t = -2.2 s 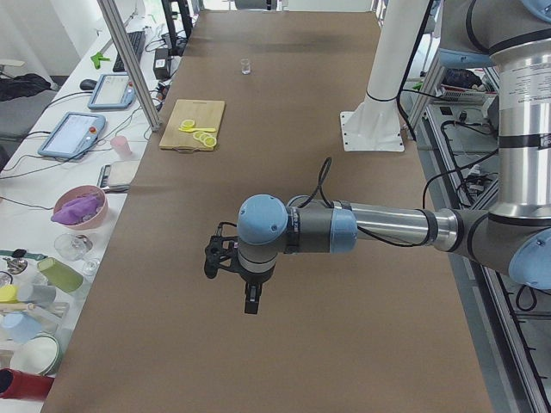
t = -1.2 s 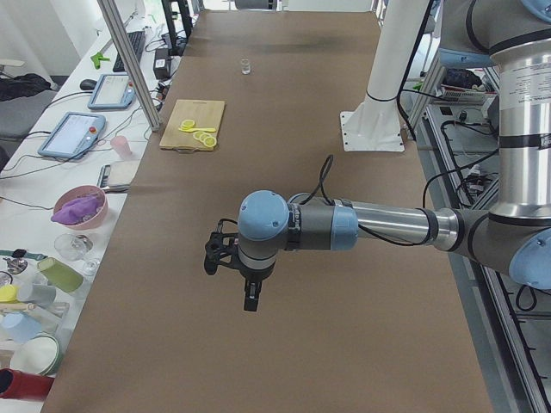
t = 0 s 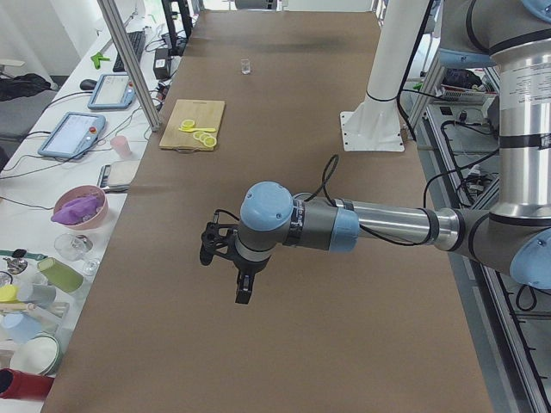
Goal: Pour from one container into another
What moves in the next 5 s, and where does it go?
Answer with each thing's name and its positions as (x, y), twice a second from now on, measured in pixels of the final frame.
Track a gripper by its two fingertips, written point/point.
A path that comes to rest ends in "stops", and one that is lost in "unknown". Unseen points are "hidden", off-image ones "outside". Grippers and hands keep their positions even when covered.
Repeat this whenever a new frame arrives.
robot's left gripper: (240, 297)/(246, 263) (225, 284)/(233, 251) (211, 258)/(221, 226) (205, 234)/(217, 204) (210, 210)/(219, 184) (214, 198)/(223, 175) (227, 201)/(234, 178) (239, 215)/(244, 193) (250, 223)/(253, 201) (258, 222)/(260, 201) (263, 225)/(264, 204)
robot's right gripper: (270, 10)/(269, 3) (270, 11)/(267, 4) (268, 13)/(261, 6) (263, 21)/(252, 16) (256, 30)/(243, 27) (252, 38)/(237, 36) (251, 45)/(236, 45) (253, 48)/(237, 48) (258, 47)/(243, 49) stops

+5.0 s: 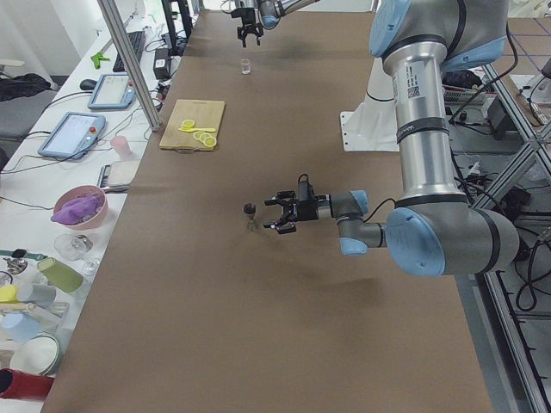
robot's left gripper: (263, 225)/(264, 204) (264, 221)/(265, 200) (263, 221)/(264, 201) (263, 223)/(264, 203) (260, 224)/(261, 204) (249, 224)/(250, 204) (246, 224)/(247, 205) (246, 225)/(246, 206) (246, 226)/(246, 207) (246, 227)/(246, 208) (243, 222)/(243, 216)
robot's right gripper: (259, 47)/(246, 49) (253, 48)/(243, 48) (247, 48)/(239, 46) (242, 47)/(237, 45) (242, 48)/(238, 46) (248, 47)/(240, 45) (252, 47)/(241, 45) (249, 50)/(236, 47) (251, 57)/(237, 54) (253, 60)/(239, 57) (252, 61)/(237, 59)

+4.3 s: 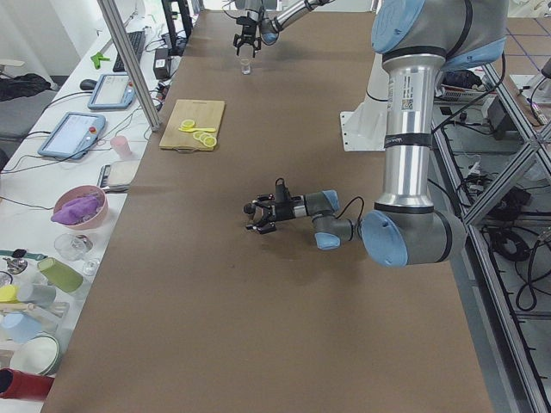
steel jigger: (251, 217) (250, 216) (250, 215) (242, 200) (231, 180) (212, 154) (191, 126) (183, 106) (196, 101) (208, 95) (213, 79)
small clear glass cup: (245, 66) (245, 66) (245, 66) (245, 66) (245, 66) (245, 66) (245, 66) (244, 64) (240, 60) (236, 55) (227, 47)
robot's left gripper: (246, 227)/(246, 207) (244, 226)/(244, 212) (243, 220)/(243, 216) (239, 212)/(239, 207) (224, 186)/(225, 182) (197, 150)/(199, 147) (175, 125)/(178, 122) (171, 109)/(174, 106) (186, 107)/(189, 105) (203, 101)/(205, 100) (206, 82)/(209, 81)
robot's right gripper: (253, 59)/(238, 57) (252, 61)/(238, 58) (251, 62)/(236, 60) (253, 63)/(238, 61) (254, 64)/(239, 63) (252, 65)/(238, 63) (252, 66)/(238, 65) (251, 67)/(239, 66) (249, 66)/(240, 66) (242, 57)/(234, 57) (228, 49)/(220, 47)

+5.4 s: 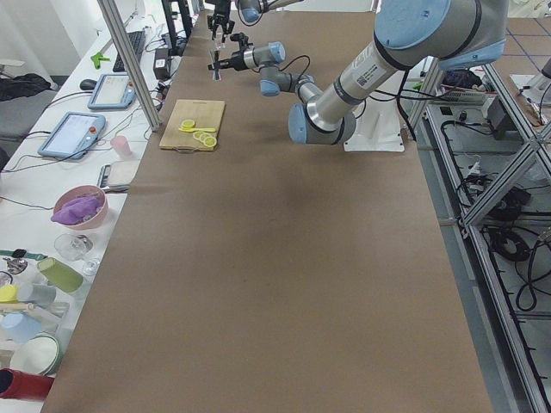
small clear glass cup: (220, 41) (223, 33) (226, 26) (227, 25) (228, 25) (228, 25) (225, 26) (223, 26) (221, 28) (219, 29) (217, 31)
robot's right gripper: (223, 44)/(214, 42) (225, 36)/(216, 34) (228, 27)/(219, 25) (229, 24)/(220, 21) (231, 26)/(223, 24) (230, 23)/(221, 20) (223, 23)/(214, 20) (224, 28)/(215, 24) (227, 31)/(217, 27) (221, 34)/(211, 30) (220, 35)/(210, 31)

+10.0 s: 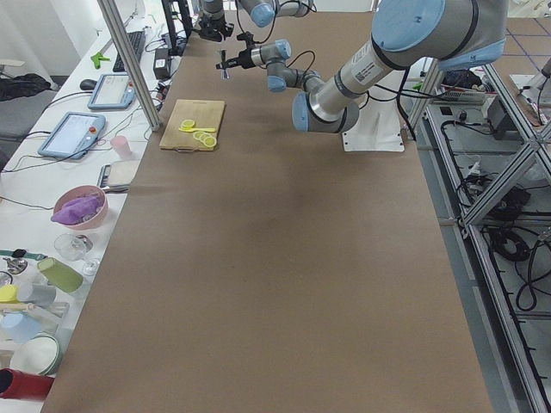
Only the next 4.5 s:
steel jigger: (223, 65) (223, 65) (223, 65) (223, 65) (223, 65) (223, 66) (223, 68) (224, 69) (220, 80) (215, 91)
small clear glass cup: (219, 37) (219, 37) (219, 37) (219, 35) (219, 34) (220, 29) (220, 25) (220, 20) (223, 22) (225, 25)
robot's left gripper: (217, 68)/(219, 67) (217, 68)/(219, 67) (217, 68)/(219, 67) (217, 68)/(219, 67) (217, 68)/(219, 67) (217, 68)/(219, 68) (217, 68)/(219, 68) (217, 71)/(219, 71) (216, 85)/(218, 84) (206, 98)/(209, 96)
robot's right gripper: (224, 40)/(213, 37) (224, 40)/(213, 38) (224, 40)/(213, 37) (224, 39)/(212, 37) (224, 38)/(213, 36) (222, 37)/(211, 34) (222, 31)/(211, 28) (225, 24)/(214, 21) (227, 21)/(217, 18) (228, 30)/(221, 25)

